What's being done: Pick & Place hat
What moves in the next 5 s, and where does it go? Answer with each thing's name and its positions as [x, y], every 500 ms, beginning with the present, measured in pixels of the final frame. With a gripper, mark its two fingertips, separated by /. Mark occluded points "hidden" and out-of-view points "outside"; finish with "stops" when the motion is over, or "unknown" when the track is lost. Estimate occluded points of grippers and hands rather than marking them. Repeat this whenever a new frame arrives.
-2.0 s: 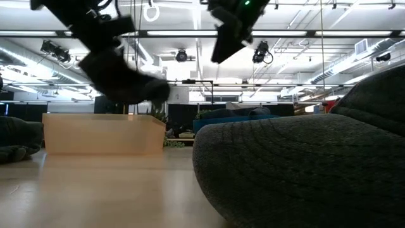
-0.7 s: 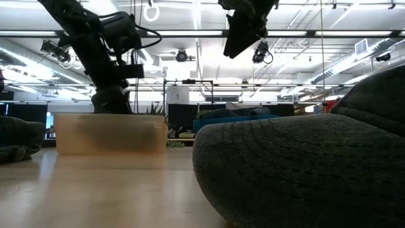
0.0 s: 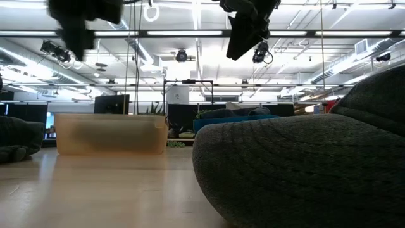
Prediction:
dark folded knit garment: [114, 132] [114, 132] [114, 132] [114, 132] [114, 132] [114, 132] [114, 132] [114, 133] [127, 134] [133, 134] [133, 134]
dark knit gloves: [14, 139] [14, 139] [13, 140] [13, 141] [18, 139] [30, 51] [86, 79] [107, 105] [113, 110] [122, 108] [132, 106]
translucent orange bin: [111, 134] [111, 134] [111, 134] [111, 134] [111, 134] [111, 134] [111, 134] [112, 134] [125, 134] [131, 134] [131, 134]
robot's left gripper: [81, 59]/[78, 49] outside outside outside outside [50, 41]/[49, 41] [123, 66]/[123, 66] [138, 109]/[138, 109] [151, 104]/[151, 104] [150, 88]/[150, 88] [170, 86]/[170, 86]
robot's right gripper: [229, 57]/[234, 59] [229, 57]/[234, 59] [220, 64]/[225, 64] [216, 66]/[219, 66] [215, 65]/[219, 66] [214, 65]/[219, 66] [218, 67]/[223, 68] [253, 73]/[255, 72] [247, 70]/[250, 68] [242, 68]/[246, 67] [243, 69]/[246, 67]

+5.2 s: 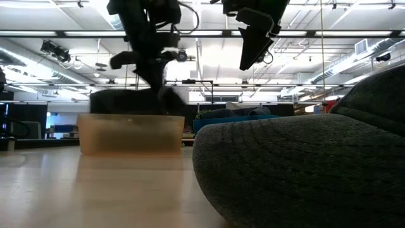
dark folded knit garment: [133, 134] [130, 135] [126, 135] [123, 135] [119, 135] [113, 135] [102, 135] [90, 135] [106, 135] stops
dark knit gloves: [136, 104] [122, 109] [117, 110] [120, 110] [121, 110] [110, 109] [96, 108] [84, 108] [101, 110] [106, 106] [106, 105]
translucent orange bin: [131, 134] [127, 134] [124, 134] [120, 134] [116, 134] [109, 134] [98, 134] [86, 134] [103, 134] stops
robot's left gripper: [160, 93]/[160, 93] [142, 116]/[142, 116] [163, 96]/[162, 96] [152, 108]/[151, 108] [146, 101]/[145, 101] [132, 104]/[131, 104] [118, 104]/[118, 104] [129, 105]/[128, 105] [138, 106]/[137, 107] [138, 97]/[133, 100] [131, 82]/[128, 83]
robot's right gripper: [243, 69]/[246, 67] [244, 69]/[248, 68] [242, 68]/[246, 67] [242, 68]/[246, 67] [243, 69]/[246, 67] [243, 69]/[246, 68] [243, 69]/[246, 68] [242, 68]/[246, 67] [242, 68]/[246, 67] [243, 69]/[245, 67] [253, 70]/[254, 71]

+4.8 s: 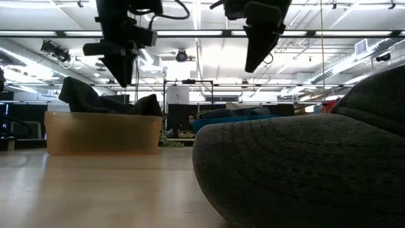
dark knit gloves: [109, 104] [101, 106] [97, 108] stops
dark grey knit hat: [323, 158] [323, 158] [323, 158] [318, 155] [284, 129] [198, 61] [188, 65] [186, 67] [185, 68] [178, 71] [163, 74]
robot's left gripper: [129, 84]/[125, 86] [128, 104]/[125, 106] [131, 77]/[128, 79] [129, 58]/[126, 59] [130, 56]/[128, 58] [130, 22]/[132, 27] [123, 19]/[127, 18] [163, 34]/[166, 33] [176, 50]/[181, 53] [173, 58]/[174, 59] [174, 59]/[174, 59]
robot's right gripper: [248, 70]/[250, 71] [266, 61]/[264, 66] [347, 4]/[317, 33] [384, 121]/[344, 127] [294, 105]/[291, 106] [200, 35]/[200, 35] [205, 62]/[205, 62] [206, 62]/[206, 62] [206, 59]/[207, 59] stops

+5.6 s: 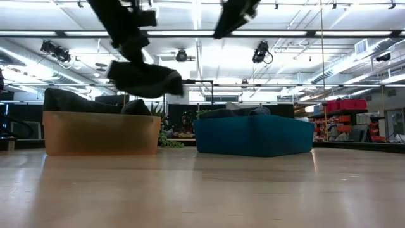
dark grey knit hat: [146, 79] [115, 90] [102, 95] stops
robot's left gripper: [145, 70]/[145, 70] [97, 93]/[98, 93] [89, 101]/[90, 102] [98, 69]/[100, 70] [82, 22]/[84, 18] [92, 13]/[91, 6] [90, 21]/[87, 13] [98, 22]/[95, 15] [103, 42]/[101, 37] [105, 58]/[103, 53] [105, 58]/[102, 53]
robot's right gripper: [213, 39]/[217, 38] [245, 49]/[249, 50] [253, 65]/[255, 64] [266, 61]/[268, 60] [311, 40]/[313, 41] [299, 12]/[296, 18] [321, 16]/[313, 22] [322, 36]/[314, 39] [325, 52]/[317, 55] [328, 58]/[319, 62] [330, 66]/[320, 70]

